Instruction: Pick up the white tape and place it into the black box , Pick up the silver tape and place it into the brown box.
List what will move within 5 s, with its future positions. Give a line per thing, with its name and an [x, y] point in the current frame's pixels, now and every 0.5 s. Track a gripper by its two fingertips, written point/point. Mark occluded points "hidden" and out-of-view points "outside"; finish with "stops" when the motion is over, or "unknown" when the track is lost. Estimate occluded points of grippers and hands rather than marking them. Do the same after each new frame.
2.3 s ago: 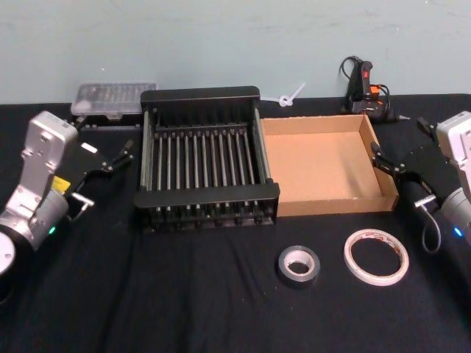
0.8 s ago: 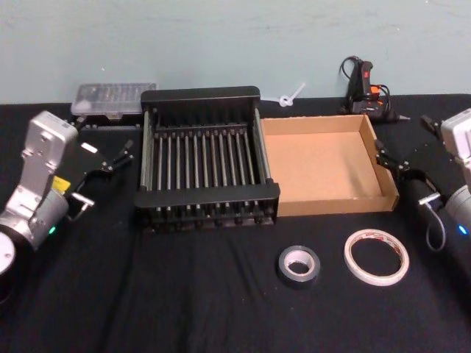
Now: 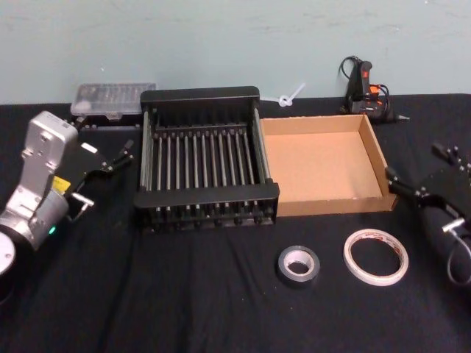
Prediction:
robot's right gripper: [388, 166]/[431, 145] [383, 206]/[423, 185] [379, 234]/[417, 214] [376, 245]/[413, 226] [375, 247]/[411, 229] [376, 246]/[413, 227] [376, 246]/[413, 227] [376, 246]/[413, 227] [377, 244]/[410, 228] [386, 240]/[402, 232] [394, 238]/[398, 236]

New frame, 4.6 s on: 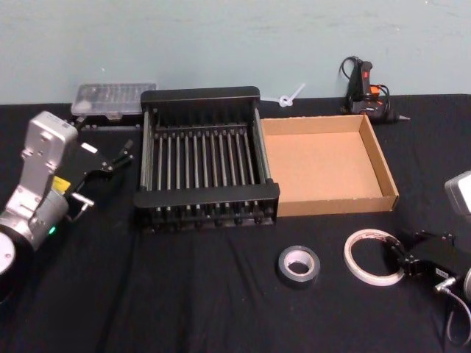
white tape roll: [376, 257] [378, 256] [378, 255] [372, 238] [350, 211] [328, 185] [305, 159] [277, 150] [249, 140] [241, 143] [248, 152]
robot's right gripper: [388, 239]/[401, 233] [394, 238]/[398, 236] [394, 237]/[398, 235] [389, 218]/[393, 216] [369, 173]/[373, 171] [347, 152]/[351, 150] [322, 140]/[326, 138] [291, 130]/[294, 128] [260, 119]/[264, 116] [254, 116]/[257, 113] [248, 119]/[262, 109]

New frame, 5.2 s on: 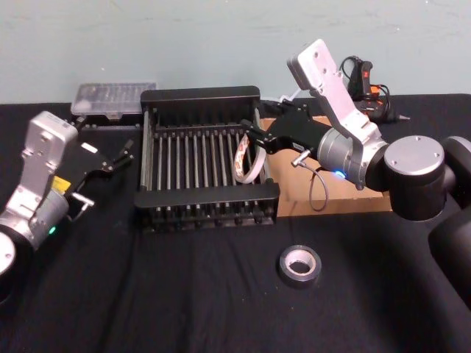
robot's right gripper: [245, 121]/[264, 106] [238, 127]/[272, 101] [257, 126]/[292, 99] [300, 163]/[334, 132] [311, 216]/[341, 184] [304, 251]/[332, 218] [300, 257]/[328, 225] [296, 258]/[323, 227] [294, 258]/[322, 228] stops

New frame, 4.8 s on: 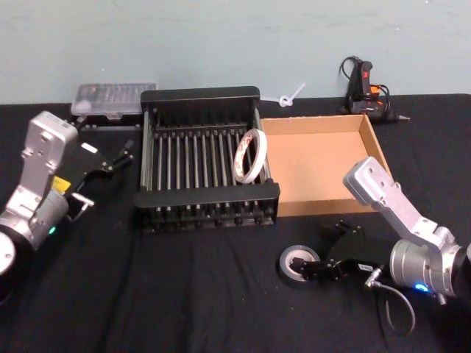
silver tape roll: [300, 266] [301, 265] [305, 261] [309, 247] [322, 193] [332, 150] [330, 156] [333, 162] [340, 166] stops
robot's right gripper: [294, 260]/[322, 230] [298, 255]/[318, 234] [306, 248]/[312, 241] [308, 240]/[313, 235] [328, 169]/[334, 165] [338, 134]/[344, 131] [339, 132]/[346, 129] [332, 135]/[349, 127] [323, 139]/[357, 124] [324, 134]/[362, 118] [344, 117]/[388, 100]

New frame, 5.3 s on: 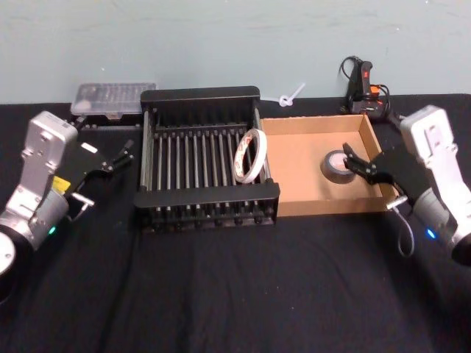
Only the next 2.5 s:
robot's right gripper: [346, 142]/[390, 120] [354, 154]/[397, 132] stops

